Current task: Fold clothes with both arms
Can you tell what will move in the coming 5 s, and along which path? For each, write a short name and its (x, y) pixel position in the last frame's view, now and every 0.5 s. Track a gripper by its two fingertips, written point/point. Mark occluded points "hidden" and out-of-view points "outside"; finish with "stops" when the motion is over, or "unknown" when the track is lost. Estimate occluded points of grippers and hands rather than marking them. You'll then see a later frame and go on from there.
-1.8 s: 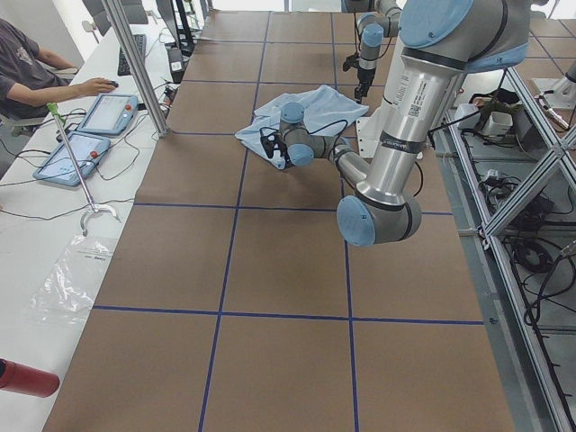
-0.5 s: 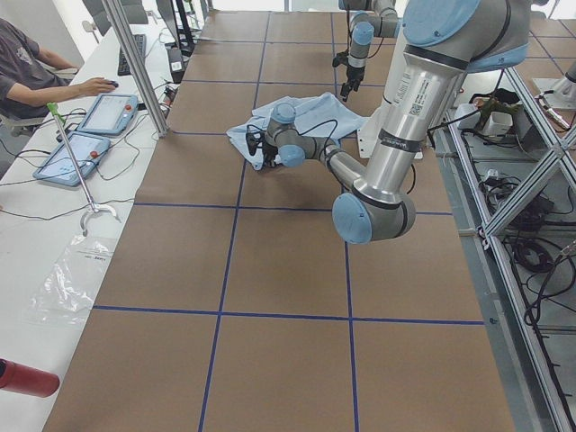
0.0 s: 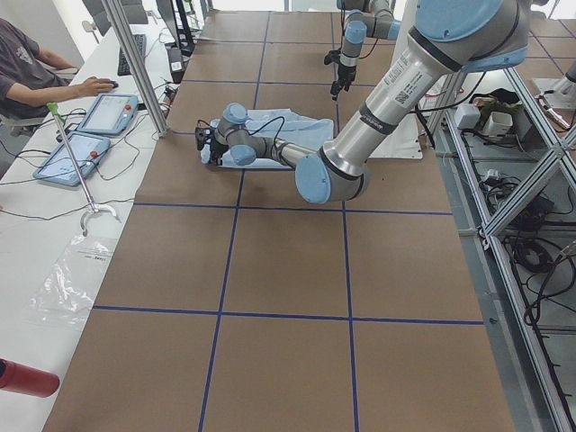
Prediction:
robot's left gripper: (211, 163)/(211, 162) (210, 159)/(209, 149) (220, 157)/(219, 145) (220, 158)/(220, 146) (223, 159)/(223, 147) (223, 157)/(223, 145) (223, 155)/(222, 143) (223, 152)/(222, 140) (224, 150)/(223, 138) stops
robot's right gripper: (335, 101)/(346, 92) (323, 109)/(333, 100) (323, 119)/(328, 107) (324, 123)/(325, 109) (323, 126)/(321, 111) (317, 125)/(315, 110) (312, 116)/(310, 101) (311, 109)/(309, 95) (308, 111)/(314, 99) (315, 116)/(329, 111) (316, 124)/(333, 123)

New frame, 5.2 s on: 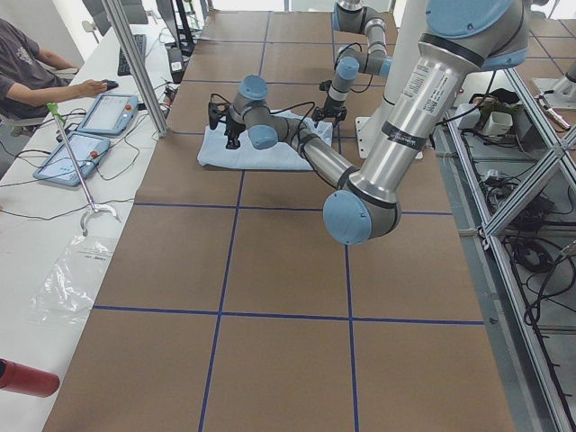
robot's left gripper: (228, 148)/(227, 136) (228, 148)/(226, 136) (228, 148)/(226, 136) (228, 148)/(226, 136) (227, 149)/(226, 136) (228, 149)/(226, 137) (232, 148)/(230, 136) (275, 148)/(269, 137) (318, 157)/(310, 148) (335, 165)/(326, 156) (338, 165)/(329, 155)
robot's right gripper: (316, 128)/(333, 127) (317, 128)/(334, 128) (319, 129)/(335, 128) (323, 131)/(335, 130) (324, 131)/(334, 130) (325, 130)/(326, 130) (326, 127)/(326, 127) stops

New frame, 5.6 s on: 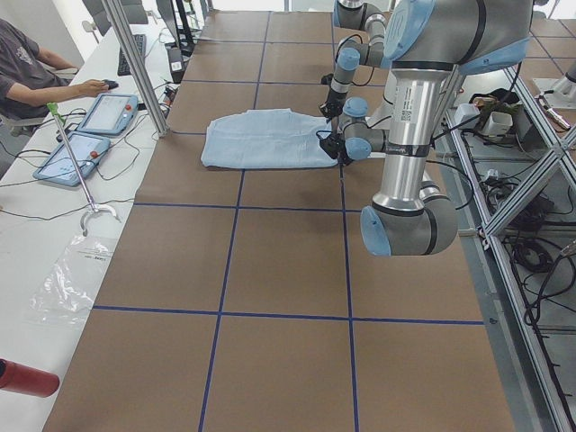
light blue shirt: (268, 140) (268, 140) (269, 140) (272, 139) (277, 137) (283, 135) (277, 137) (270, 138) (264, 139) (261, 138) (259, 137)
robot's left gripper: (340, 166)/(332, 157) (341, 166)/(334, 158) (332, 162)/(332, 162) (330, 153)/(330, 153) (350, 136)/(350, 136) (336, 114)/(336, 114) (298, 112)/(298, 112) (264, 123)/(264, 122) (238, 138)/(237, 138) (224, 146)/(224, 146) (217, 155)/(214, 149)
robot's right gripper: (328, 124)/(328, 124) (328, 124)/(328, 124) (328, 124)/(329, 124) (330, 123)/(330, 123) (344, 110)/(344, 110) (333, 98)/(333, 98) (304, 92)/(305, 92) (270, 98)/(271, 98) (244, 110)/(244, 110) (234, 115)/(234, 115) (224, 118)/(231, 117)

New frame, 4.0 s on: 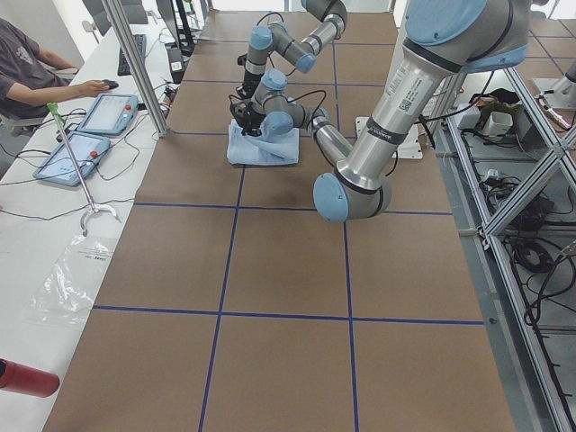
robot's left gripper: (238, 138)/(238, 137) (225, 146)/(225, 146) (217, 154)/(215, 149) (208, 157)/(205, 147) (203, 180)/(207, 170) (197, 224)/(206, 213) (206, 266)/(221, 249) (227, 278)/(245, 252) (232, 279)/(248, 252) (228, 269)/(246, 244) (225, 267)/(244, 242)
robot's right gripper: (244, 110)/(245, 109) (234, 115)/(234, 115) (225, 119)/(231, 117) (211, 100)/(226, 94) (228, 61)/(236, 53) (251, 26)/(254, 18) (272, 15)/(273, 6) (281, 13)/(282, 5) stops

